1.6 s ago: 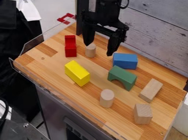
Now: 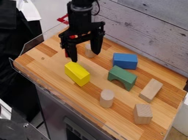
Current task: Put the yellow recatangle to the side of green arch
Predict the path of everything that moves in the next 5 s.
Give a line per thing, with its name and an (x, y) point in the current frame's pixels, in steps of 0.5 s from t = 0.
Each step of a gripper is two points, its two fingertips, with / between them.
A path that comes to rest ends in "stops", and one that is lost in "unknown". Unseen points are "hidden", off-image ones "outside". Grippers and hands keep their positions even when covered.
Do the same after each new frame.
yellow rectangular block: (77, 73) (77, 73) (77, 73) (77, 73) (80, 72) (82, 71) (88, 69) (98, 67) (101, 65) stops
black robot gripper: (75, 62)/(97, 54) (70, 66)/(91, 57) (71, 71)/(90, 62) (71, 75)/(89, 65) (75, 74)/(90, 66) (79, 73)/(91, 66) (86, 71)/(96, 65) (97, 68)/(105, 62) (101, 68)/(109, 60) (101, 67)/(109, 60) (100, 63)/(110, 56)

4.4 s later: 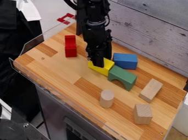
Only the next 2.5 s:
black robot gripper: (101, 68)/(109, 60) (100, 65)/(109, 58) (99, 53)/(115, 49) (98, 42)/(120, 41) (94, 36)/(117, 42) (91, 41)/(112, 52)

